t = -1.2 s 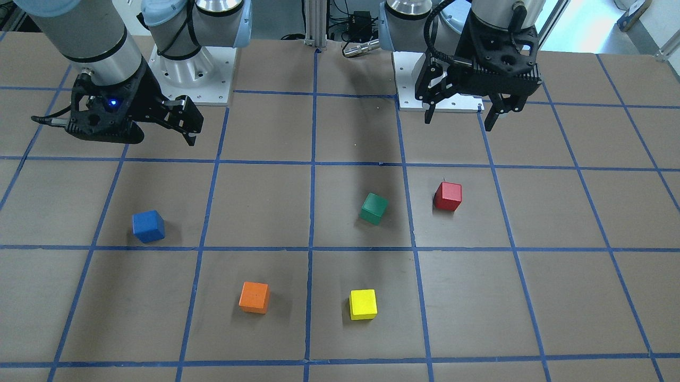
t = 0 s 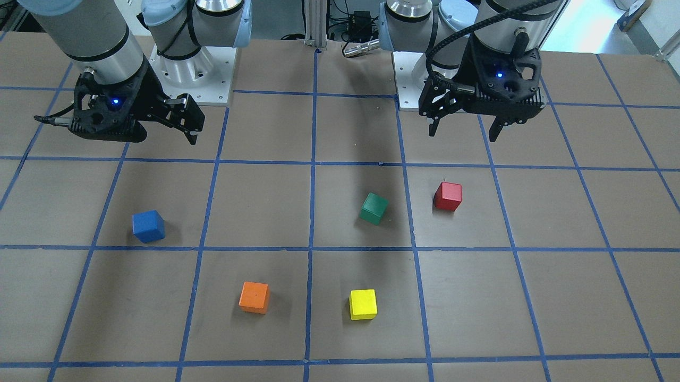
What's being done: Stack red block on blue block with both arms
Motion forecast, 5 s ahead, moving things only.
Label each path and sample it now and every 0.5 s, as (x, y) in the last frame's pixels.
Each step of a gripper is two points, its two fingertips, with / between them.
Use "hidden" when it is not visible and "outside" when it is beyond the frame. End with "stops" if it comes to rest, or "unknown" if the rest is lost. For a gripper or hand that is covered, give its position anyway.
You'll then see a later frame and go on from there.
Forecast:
red block: (448, 196) (448, 196) (448, 196) (448, 196) (448, 196) (448, 196) (442, 201) (434, 207) (373, 224) (328, 238) (319, 244)
robot's left gripper: (490, 137)/(435, 133) (493, 136)/(437, 130) (496, 134)/(441, 127) (500, 132)/(451, 126) (493, 172)/(453, 163) (473, 186)/(438, 181) (466, 193)/(435, 189) (453, 201)/(433, 199) (383, 215)/(359, 213) (332, 240)/(309, 238) (328, 247)/(300, 244)
robot's right gripper: (193, 140)/(143, 137) (195, 136)/(146, 135) (196, 136)/(146, 135) (196, 135)/(146, 134) (196, 135)/(146, 134) (197, 136)/(148, 135) (198, 139)/(149, 138) (198, 140)/(149, 139) (197, 144)/(148, 143) (195, 148)/(145, 147) (194, 154)/(144, 153)

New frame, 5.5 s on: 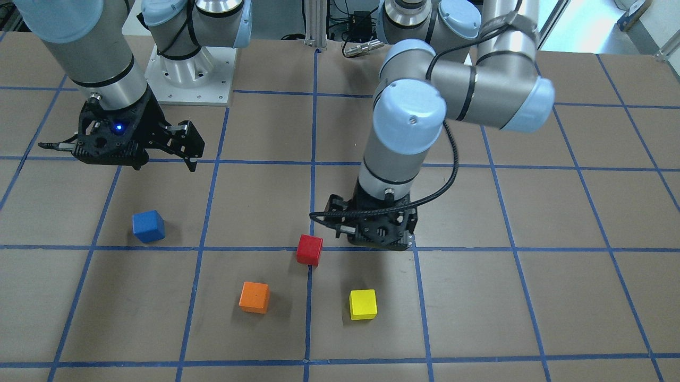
red block: (309, 250) (309, 250) (309, 250) (309, 250) (309, 250) (310, 250) (311, 250) (286, 245) (218, 229) (172, 220) (157, 220)
robot's left gripper: (387, 241)/(341, 236) (487, 169)/(433, 162) (483, 147)/(429, 139) (484, 140)/(430, 135) (486, 142)/(432, 138) (483, 145)/(429, 140) (477, 145)/(423, 140) stops
robot's right gripper: (193, 167)/(143, 166) (203, 190)/(155, 188) (271, 224)/(227, 221) (318, 242)/(276, 237) (329, 246)/(290, 242) (328, 248)/(292, 244) (325, 246)/(303, 243) (311, 238)/(287, 233) (236, 226)/(209, 221) (175, 205)/(147, 205) (141, 205)/(115, 210)

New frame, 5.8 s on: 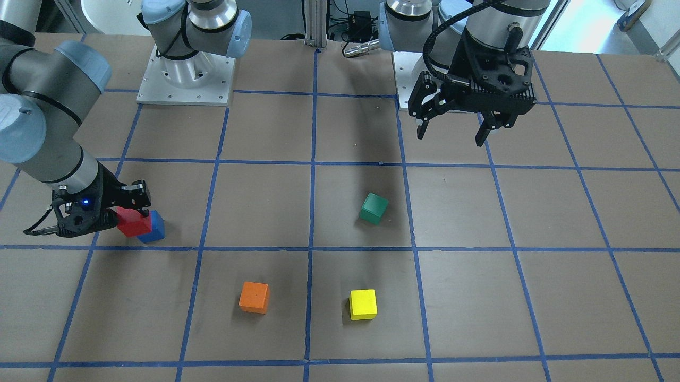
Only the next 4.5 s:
robot's left gripper: (476, 142)/(422, 136) (476, 143)/(422, 136) (476, 143)/(422, 136) (476, 143)/(422, 136) (476, 142)/(422, 136) (476, 143)/(422, 137) (476, 143)/(422, 136) (476, 143)/(422, 137) (482, 142)/(428, 136) (497, 137)/(440, 131)
robot's right gripper: (146, 213)/(121, 219) (151, 210)/(127, 217) (150, 210)/(126, 215) (148, 211)/(124, 217) (152, 209)/(128, 215) (152, 210)/(123, 217) (147, 207)/(104, 216) (131, 192)/(83, 198) (167, 166)/(116, 167) (192, 158)/(142, 154)

